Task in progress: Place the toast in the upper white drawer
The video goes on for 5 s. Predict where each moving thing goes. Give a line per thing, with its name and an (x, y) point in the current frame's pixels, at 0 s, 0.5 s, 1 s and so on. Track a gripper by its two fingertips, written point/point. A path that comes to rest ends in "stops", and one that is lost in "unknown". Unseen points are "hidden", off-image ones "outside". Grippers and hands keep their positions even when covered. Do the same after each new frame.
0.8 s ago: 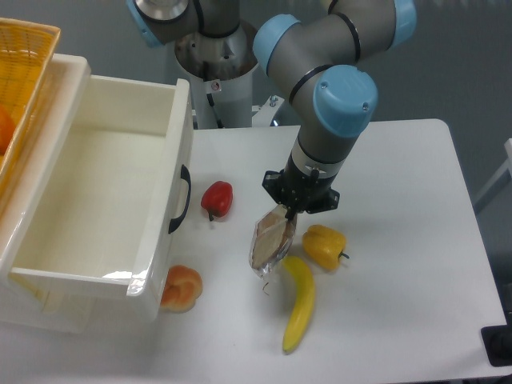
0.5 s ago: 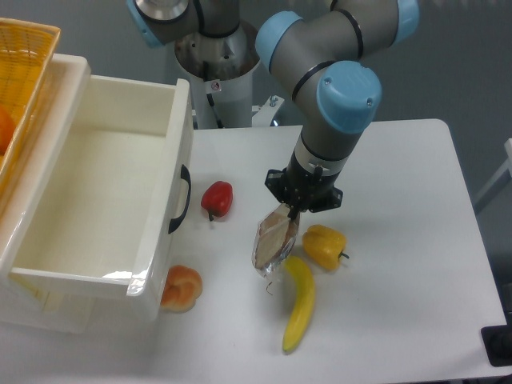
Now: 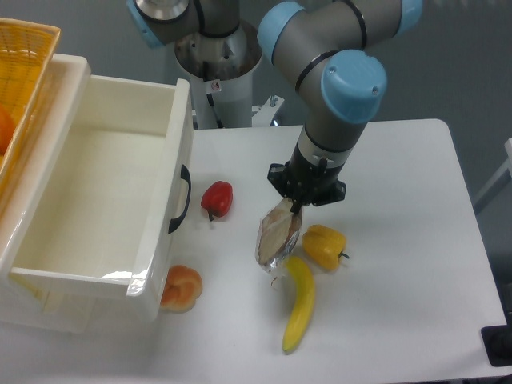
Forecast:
toast slice in clear plastic bag: (278, 234) (268, 210) (257, 184) (242, 167) (226, 149) (209, 133) (183, 123) (148, 137) (123, 150) (106, 157) (110, 171)
gripper: (300, 212)/(300, 212) (296, 189)/(296, 189) (275, 156)/(275, 156) (247, 119)/(247, 119) (239, 106)/(239, 106) (226, 93)/(226, 93) (198, 81)/(198, 81) (163, 95)/(163, 95) (141, 113)/(141, 113) (121, 125)/(121, 125) (135, 131)/(115, 123)

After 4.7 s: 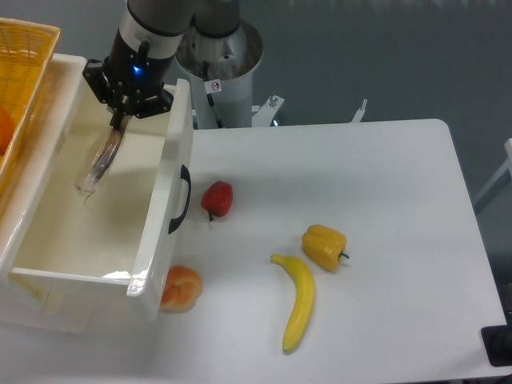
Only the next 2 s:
toast slice in clear plastic bag: (102, 158) (113, 178) (125, 197) (128, 202) (128, 202)
gripper: (118, 125)/(118, 125) (142, 133)/(111, 121) (193, 128)/(146, 114) (241, 125)/(183, 114) (283, 122)/(228, 113)

